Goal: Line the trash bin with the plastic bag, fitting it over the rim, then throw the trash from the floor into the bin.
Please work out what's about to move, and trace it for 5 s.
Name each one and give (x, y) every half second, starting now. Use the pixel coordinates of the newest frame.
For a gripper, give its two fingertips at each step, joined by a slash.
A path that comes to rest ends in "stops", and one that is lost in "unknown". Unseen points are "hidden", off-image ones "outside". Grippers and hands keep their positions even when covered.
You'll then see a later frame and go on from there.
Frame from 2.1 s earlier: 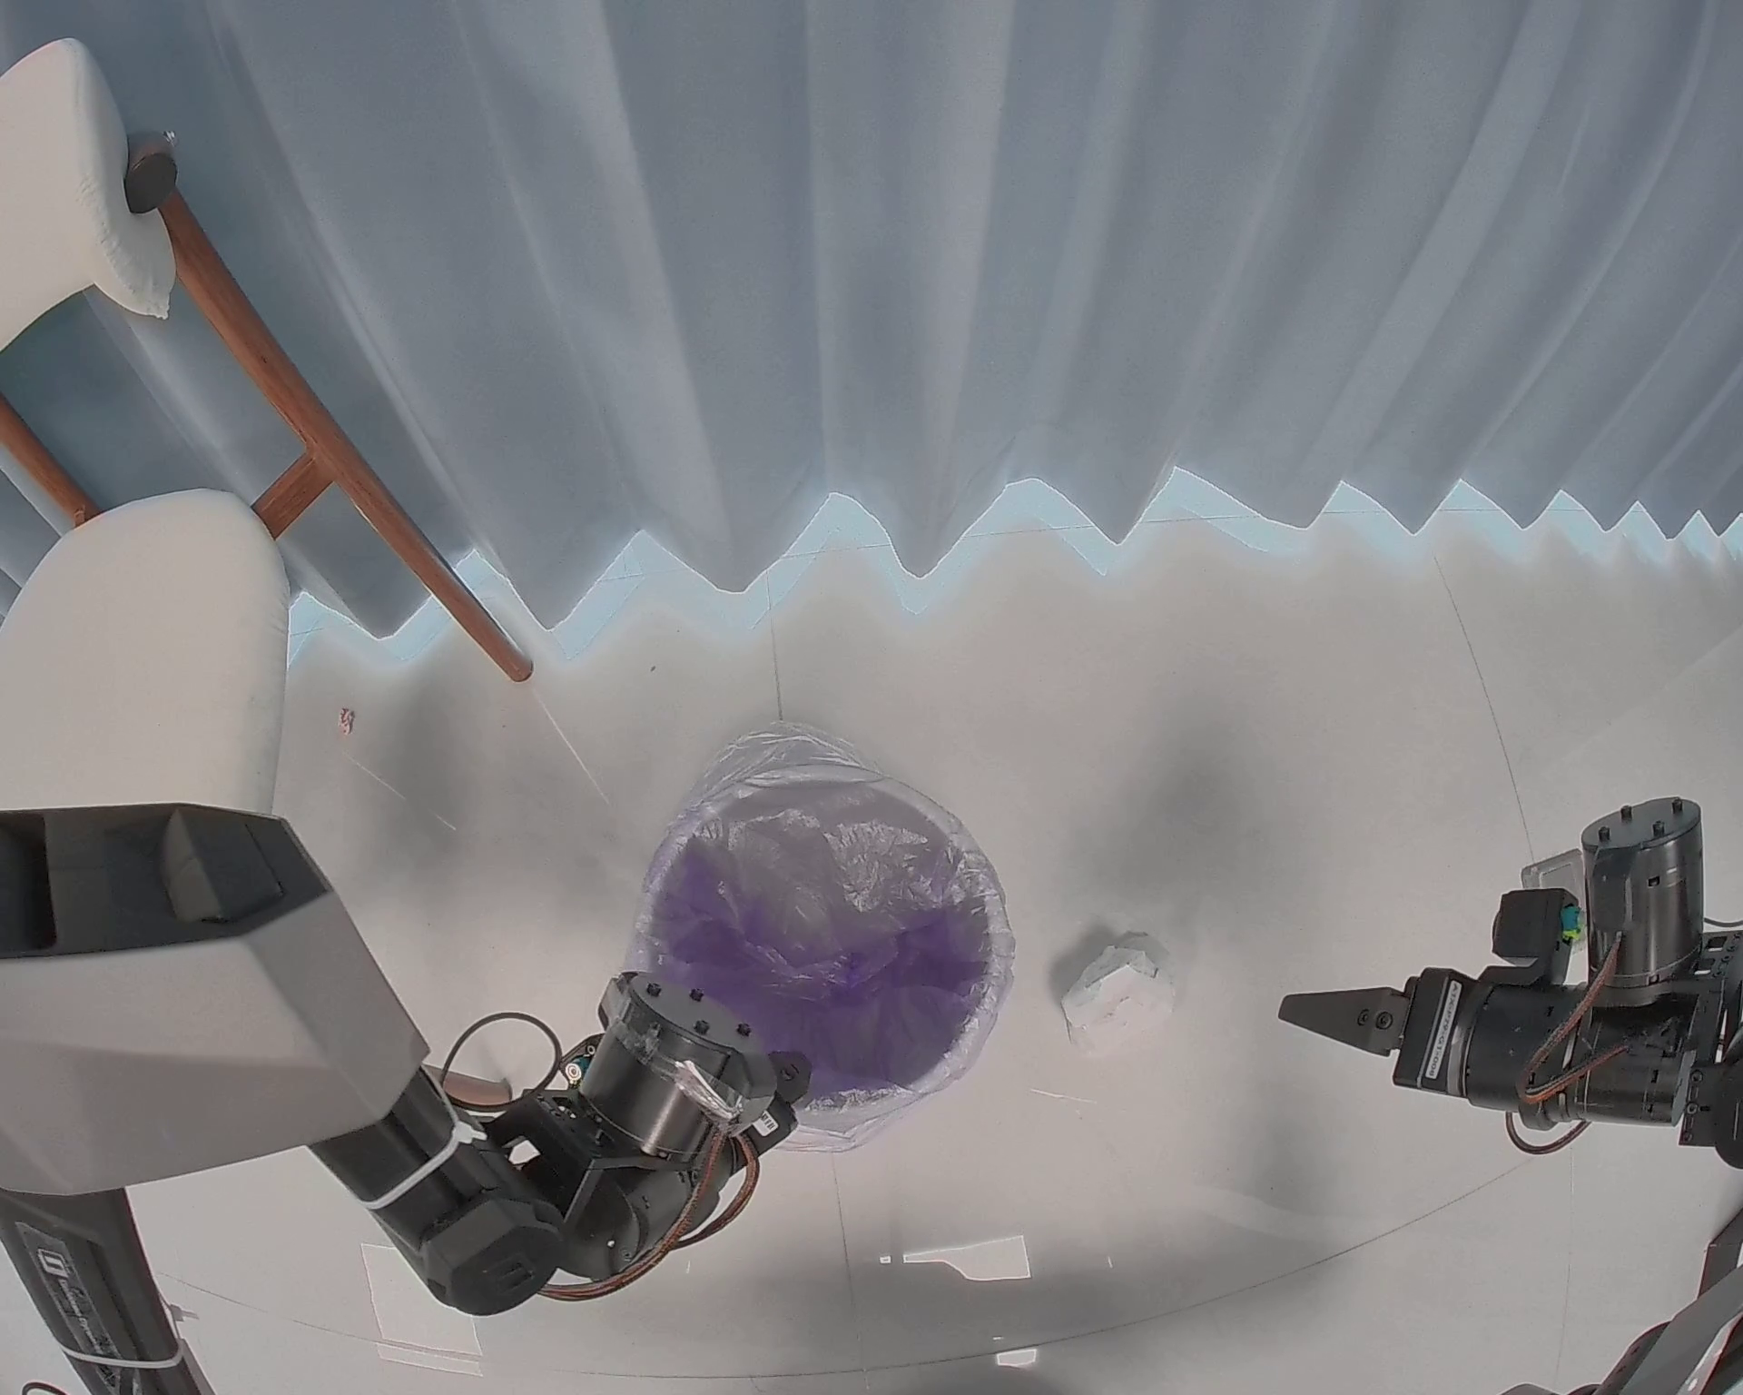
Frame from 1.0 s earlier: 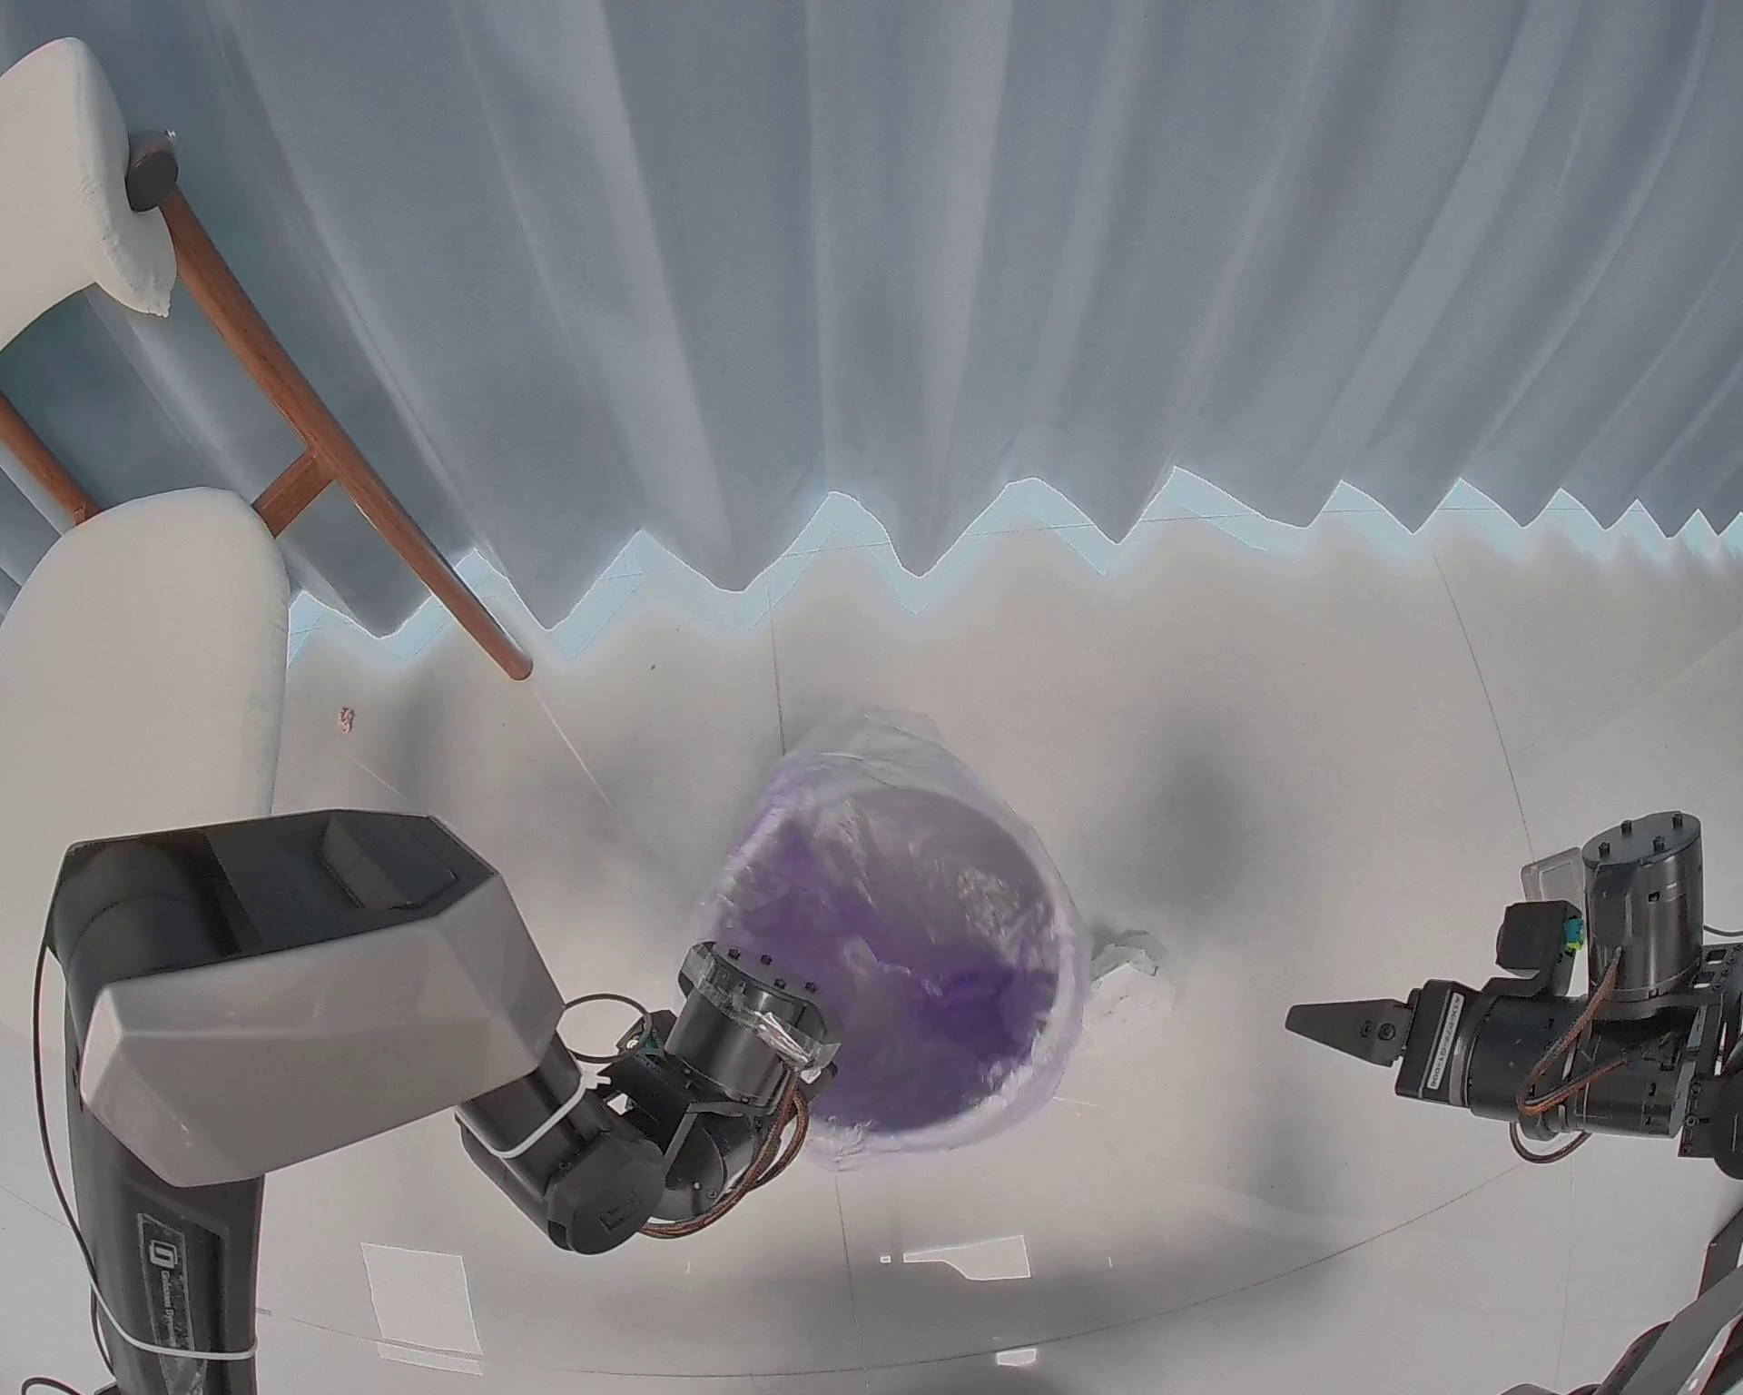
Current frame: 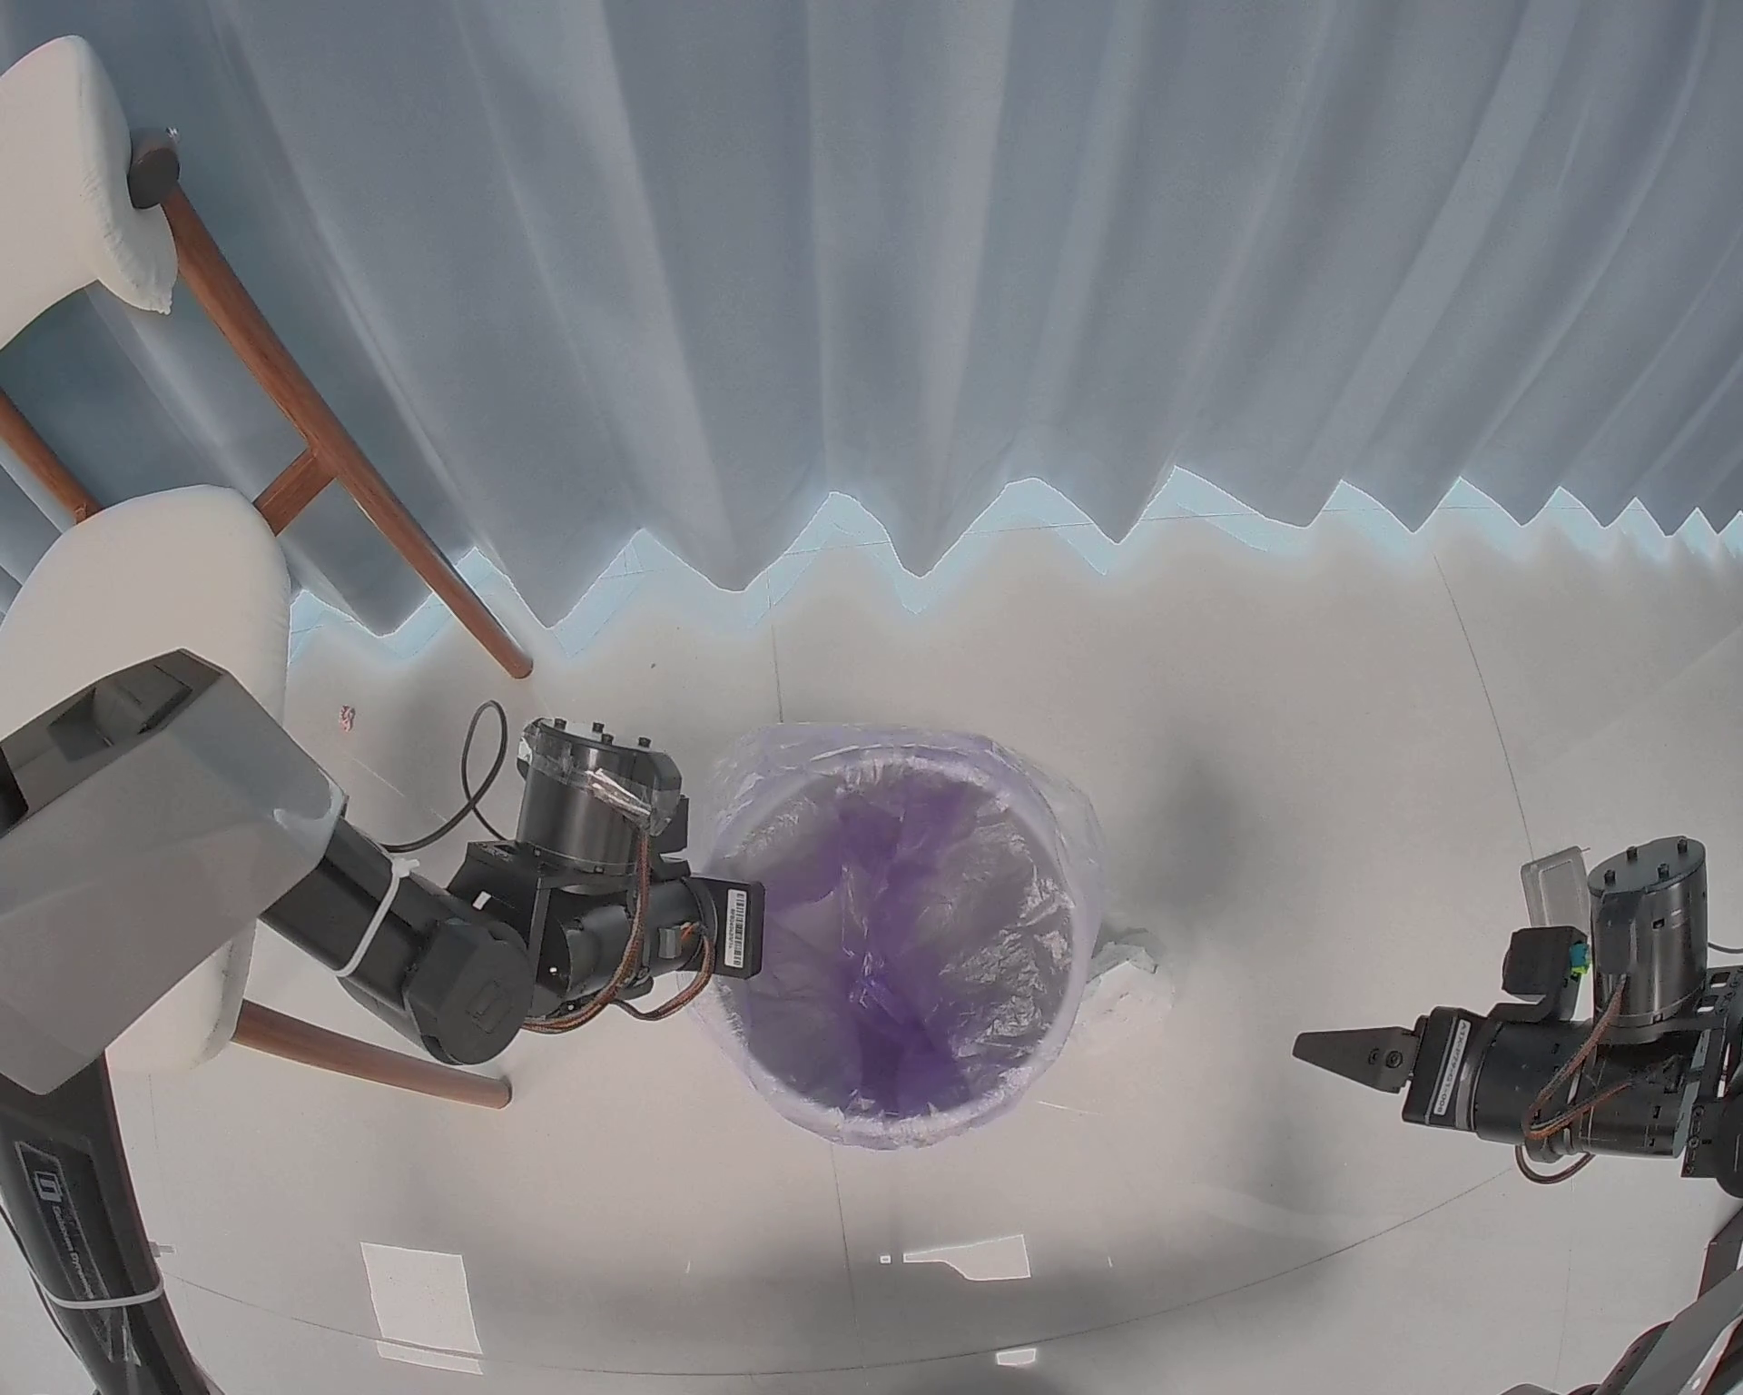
purple plastic bag: (899, 932) (861, 951) (852, 951) (850, 951) (850, 932) (850, 902) (850, 902) (850, 902) (850, 902) (861, 902) (866, 905)
round trash bin: (896, 940) (853, 954) (843, 954) (842, 954) (842, 935) (842, 902) stops
crumpled white paper: (1117, 997) (1117, 997) (1117, 997) (1117, 997) (1117, 981) (1117, 954) stops
robot's left gripper: (730, 890)/(746, 892) (697, 881)/(751, 891) (638, 822)/(768, 836) (508, 776)/(643, 761) (520, 733)/(648, 679) (569, 566)/(628, 425) (585, 656)/(703, 567) (523, 708)/(640, 721) (544, 795)/(654, 811) (580, 805)/(688, 823) (587, 834)/(692, 850)
robot's right gripper: (1299, 1059)/(1396, 1080) (1307, 1073)/(1402, 1092) (1308, 1078)/(1403, 1097) (1308, 1091)/(1404, 1106) (1305, 1098)/(1401, 1112) (1304, 1108)/(1401, 1121) (1309, 1126)/(1405, 1137) (1312, 1136)/(1407, 1145) stops

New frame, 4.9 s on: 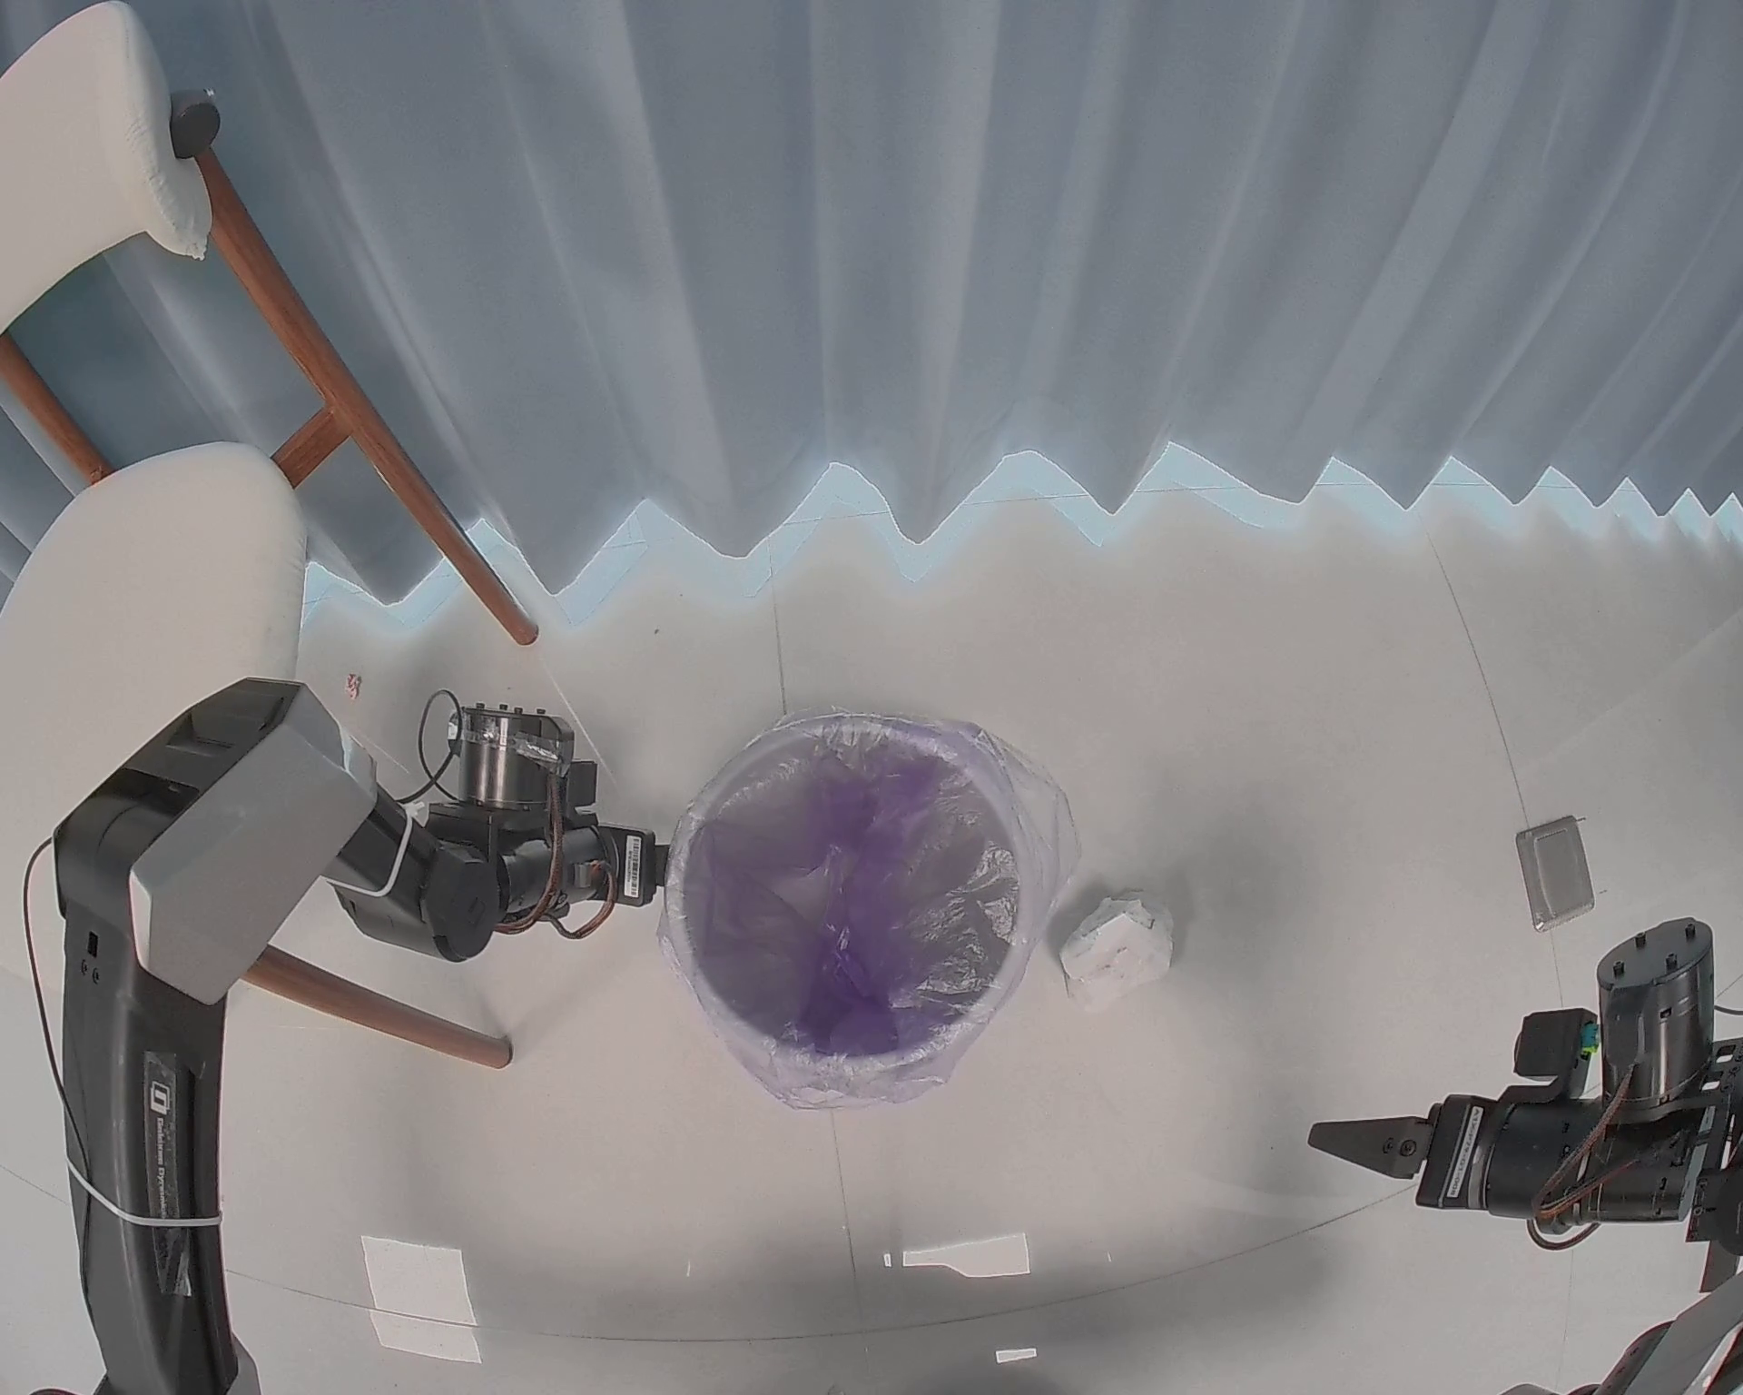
robot's left gripper: (585, 830)/(690, 845) (594, 858)/(696, 870) (566, 857)/(670, 866) (527, 775)/(640, 784) (524, 701)/(658, 719) (413, 652)/(556, 674) (384, 645)/(530, 673) (340, 687)/(486, 719) (303, 707)/(447, 742) (305, 706)/(450, 745) (311, 730)/(456, 774)
robot's right gripper: (1315, 1147)/(1409, 1159) (1317, 1155)/(1412, 1166) (1323, 1168)/(1416, 1178) (1289, 1096)/(1385, 1118) (1153, 883)/(1248, 931) (1061, 820)/(1150, 870) (1025, 800)/(1112, 849) (990, 847)/(1076, 889) (1048, 821)/(1129, 867) (1065, 848)/(1146, 895) (1026, 898)/(1110, 937)

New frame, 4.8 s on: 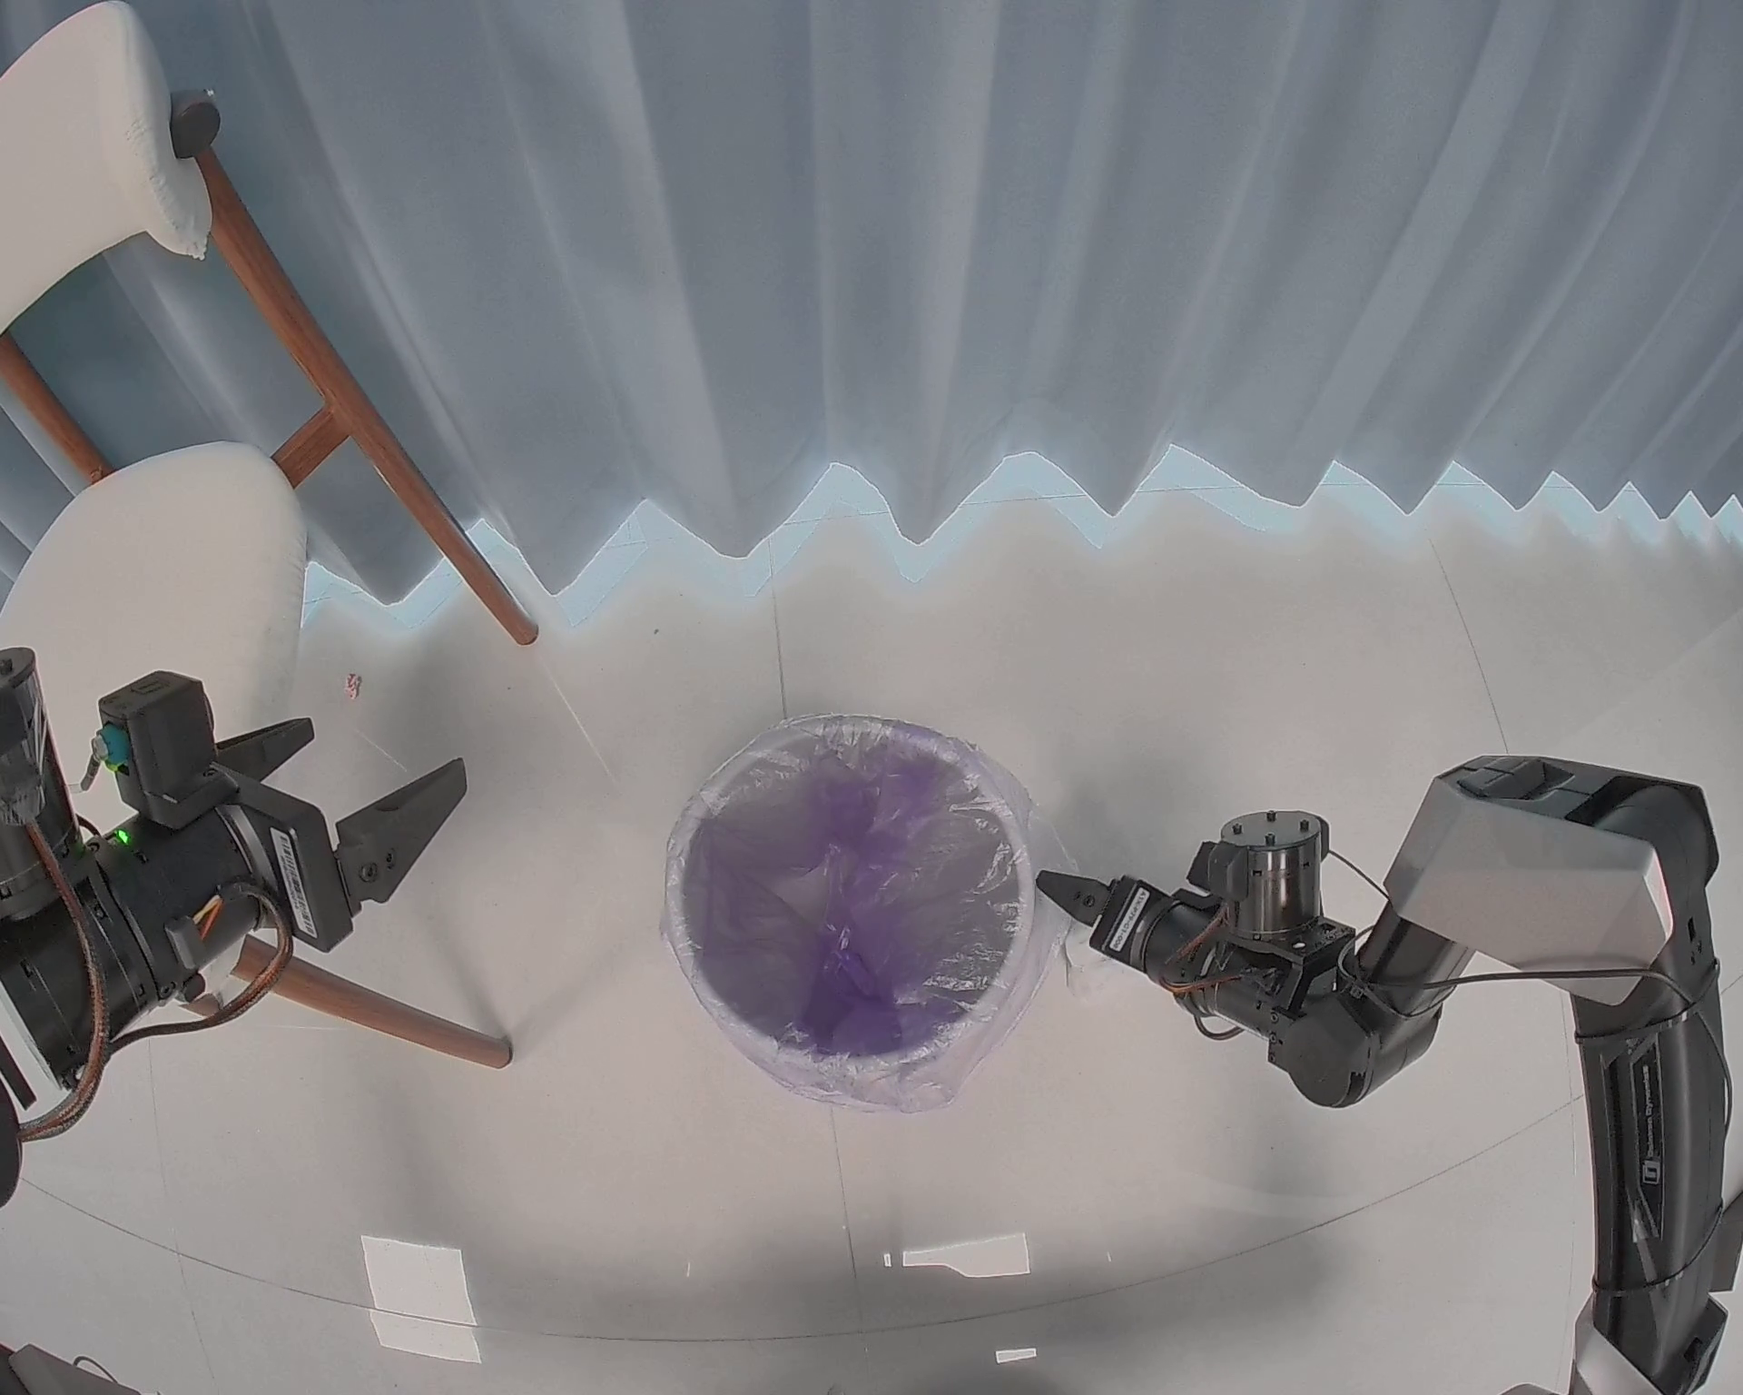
purple plastic bag: (861, 910) (836, 909) stops
round trash bin: (853, 899) (832, 898) (812, 896) stops
robot's left gripper: (307, 724)/(452, 766) (305, 733)/(451, 774) (300, 737)/(446, 778) (294, 730)/(439, 768) (224, 720)/(363, 747) (123, 774)/(251, 786) (121, 791)/(249, 804) (140, 817)/(269, 837) (150, 852)/(280, 878) (155, 862)/(286, 888) (154, 862)/(287, 895)
robot's right gripper: (1044, 887)/(1127, 928) (990, 897)/(1074, 934) (963, 909)/(1048, 945) (1020, 900)/(1108, 952) (1210, 924)/(1296, 982) (1314, 960)/(1405, 985) (1274, 935)/(1373, 930) (1194, 899)/(1293, 887) (1116, 884)/(1211, 870) (1100, 927)/(1190, 908) (1080, 928)/(1168, 908)

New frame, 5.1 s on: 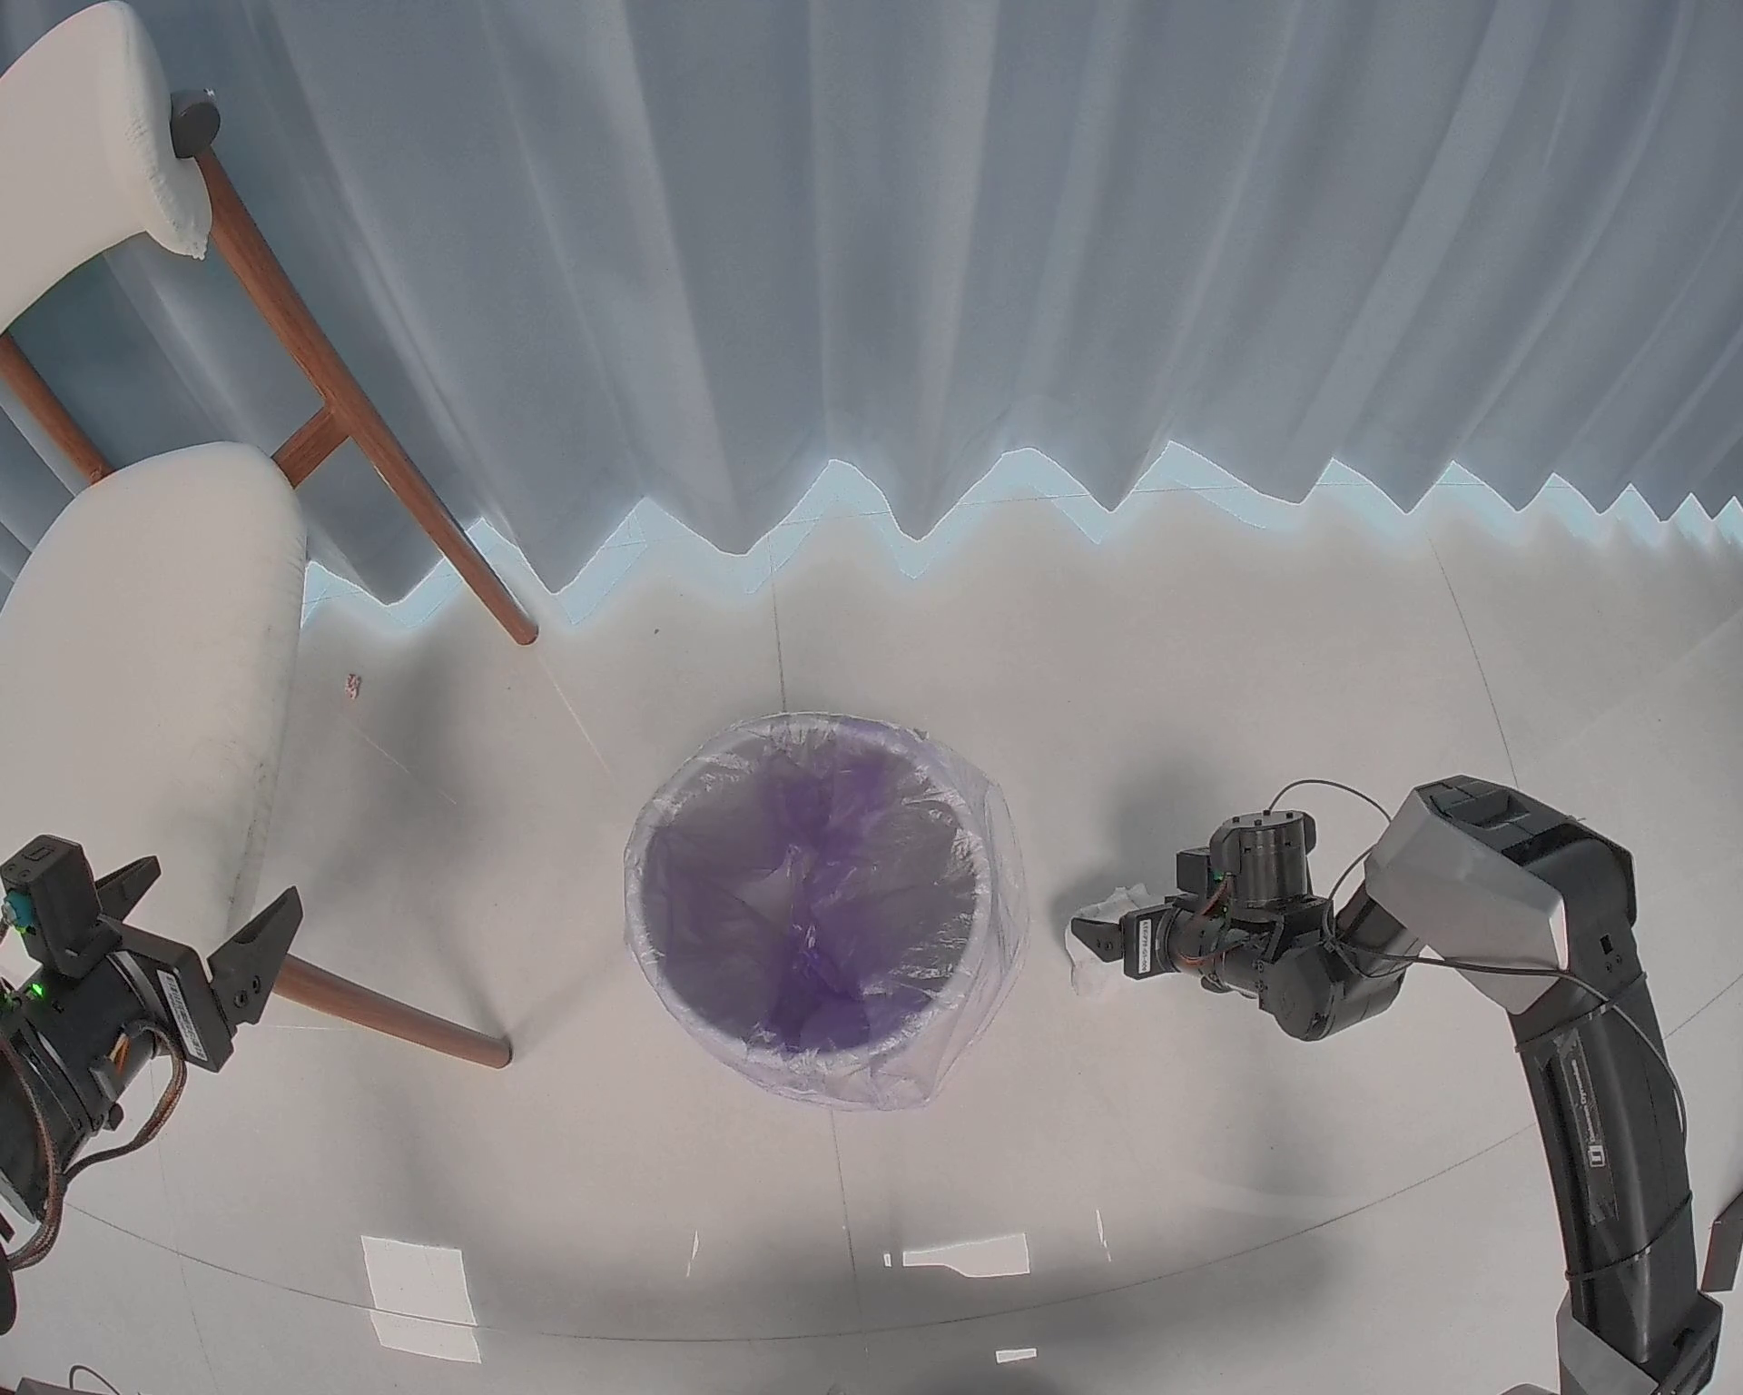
crumpled white paper: (1117, 945) (1125, 989) (1177, 948) (1216, 909) (1247, 900) (1226, 890) (1145, 840) (1001, 808) (874, 790) (804, 822) (781, 852)
robot's left gripper: (154, 862)/(287, 895) (150, 867)/(283, 899) (138, 862)/(270, 896) (133, 864)/(265, 898) (106, 895)/(236, 932) (108, 1039)/(236, 1091) (110, 1166)/(240, 1233) (80, 1169)/(203, 1224) (98, 1175)/(223, 1241) (124, 1193)/(255, 1271) (113, 1189)/(244, 1270)
robot's right gripper: (1078, 931)/(1166, 911) (1127, 926)/(1133, 925) (1188, 877)/(1194, 877) (1220, 825)/(1227, 826) (1283, 791)/(1291, 792) (1249, 784)/(1258, 783) (1181, 734)/(1191, 731) (990, 679)/(1001, 675) (860, 682)/(872, 678) (779, 726)/(790, 722) (766, 765)/(776, 760)

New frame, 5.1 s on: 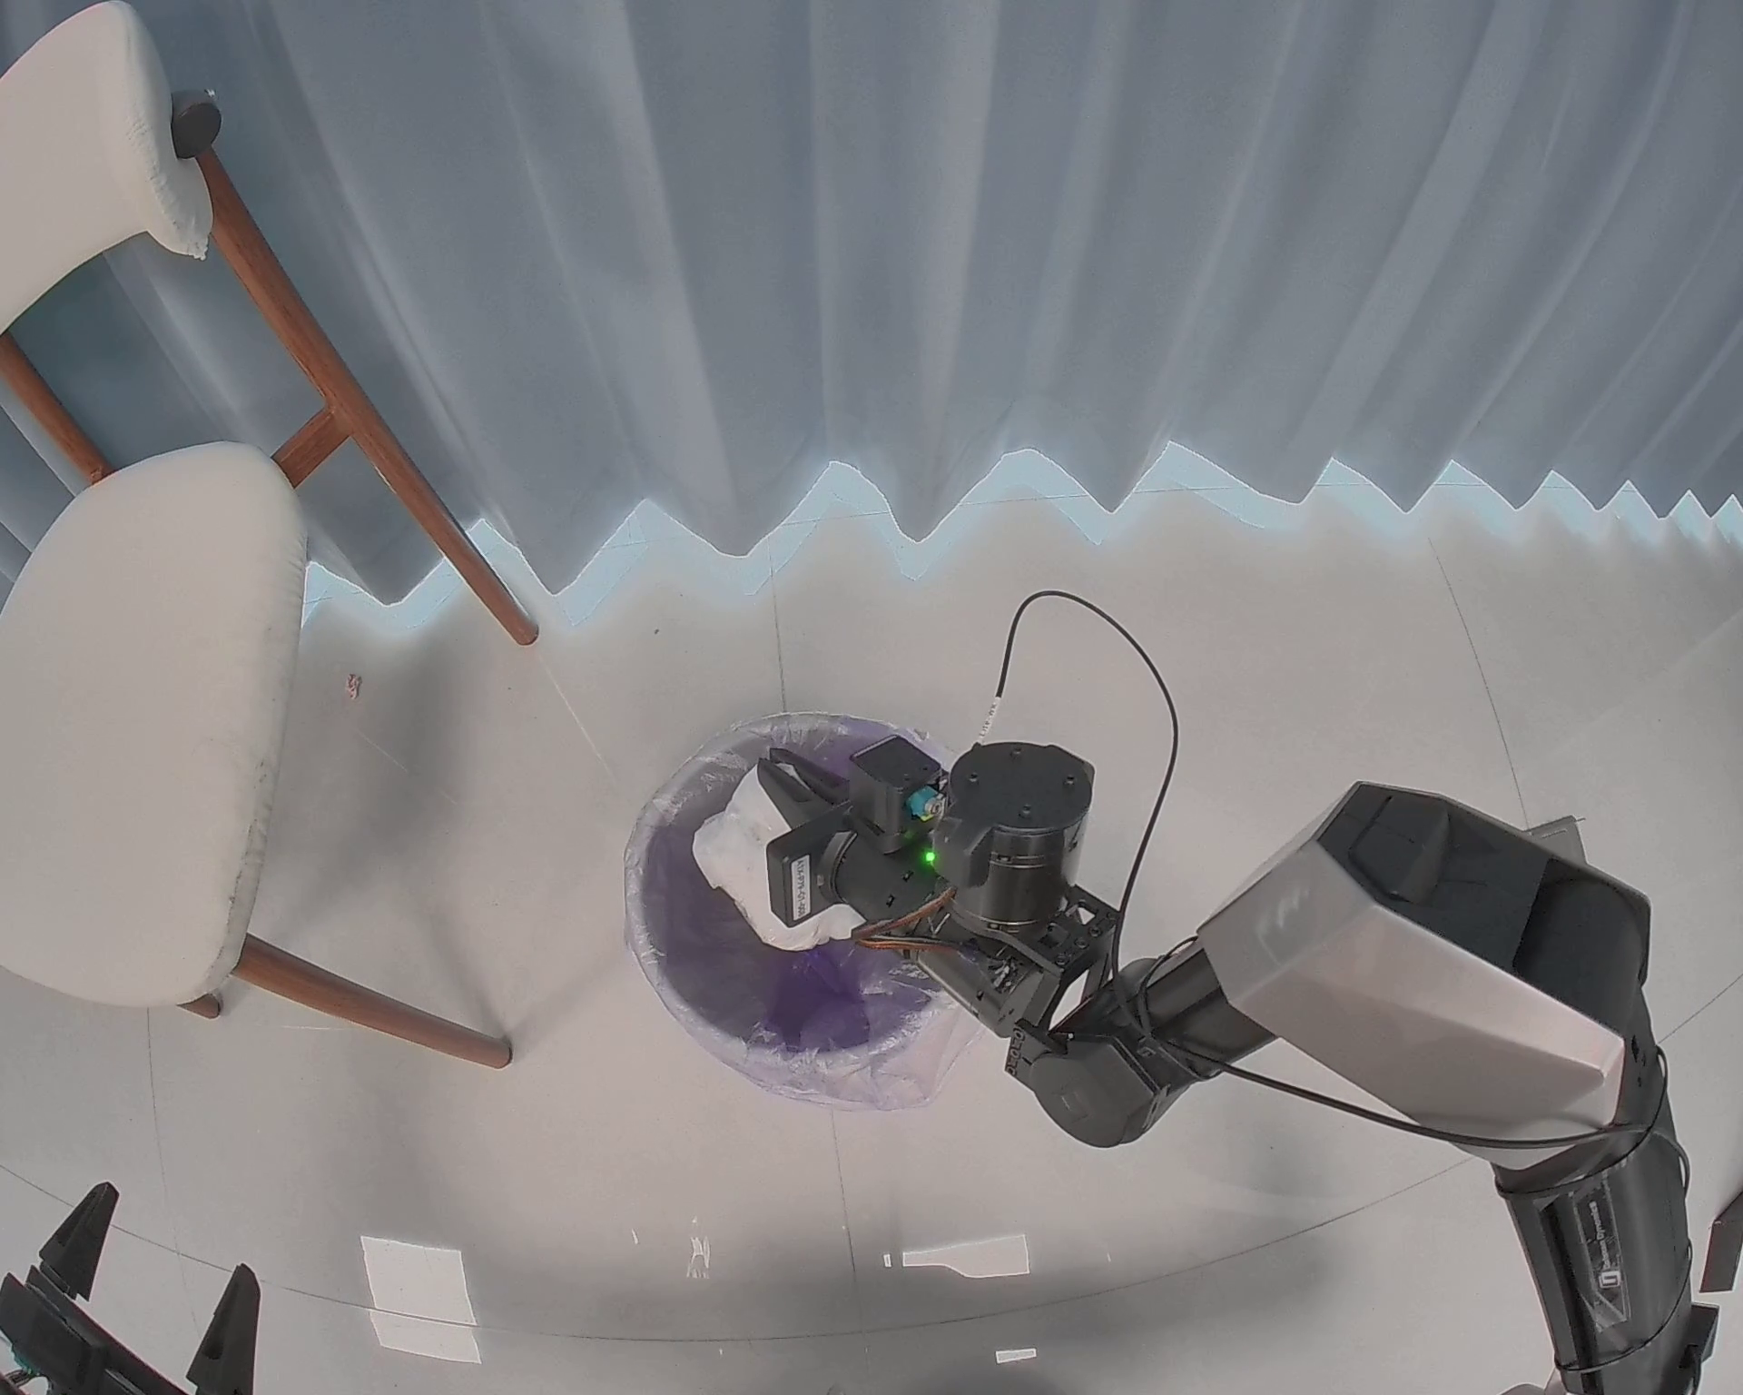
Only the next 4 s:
crumpled white paper: (779, 858) (752, 842) (791, 884) (814, 910) stops
robot's right gripper: (763, 774)/(773, 770) (739, 760)/(749, 755) (679, 786)/(806, 730) (775, 692)/(921, 642) (1179, 576)/(1316, 556) (1518, 728)/(1622, 705) (1592, 980)/(1690, 928) (1602, 1192)/(1695, 1124) (1625, 1191)/(1712, 1114)

